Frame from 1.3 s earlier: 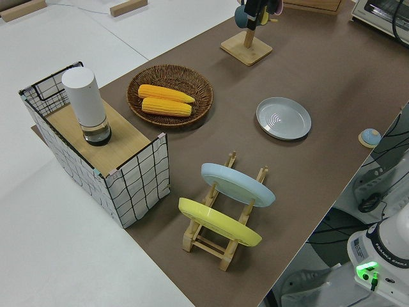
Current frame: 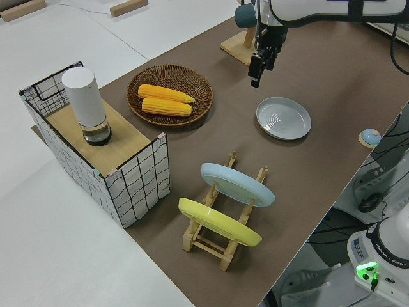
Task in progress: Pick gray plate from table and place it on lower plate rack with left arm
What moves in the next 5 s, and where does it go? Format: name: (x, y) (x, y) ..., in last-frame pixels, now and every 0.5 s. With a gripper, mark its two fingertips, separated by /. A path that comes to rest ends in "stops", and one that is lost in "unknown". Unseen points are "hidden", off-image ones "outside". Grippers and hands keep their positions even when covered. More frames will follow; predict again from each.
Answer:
gray plate: (284, 118) (284, 118) (284, 118) (284, 118) (277, 114) (267, 108) (260, 109) (260, 129) (252, 141) (247, 151) (250, 154)
robot gripper: (254, 86)/(269, 69) (259, 111)/(273, 94) (265, 136)/(276, 118) (269, 139)/(274, 131) (265, 131)/(268, 127) (258, 120)/(260, 115) (254, 114)/(256, 109) (258, 123)/(259, 119) (252, 132)/(254, 128) (250, 131)/(252, 125) (253, 109)/(257, 99)

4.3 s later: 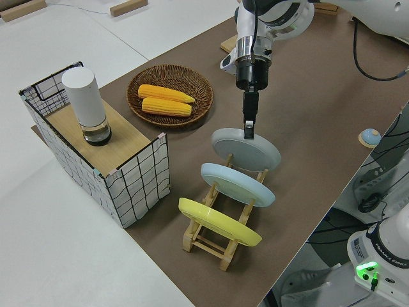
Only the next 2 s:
gray plate: (246, 150) (249, 153) (251, 156) stops
robot gripper: (249, 138)/(250, 134) (252, 117)/(255, 108) (256, 95)/(261, 82) (256, 76)/(265, 62) (254, 58)/(268, 47)

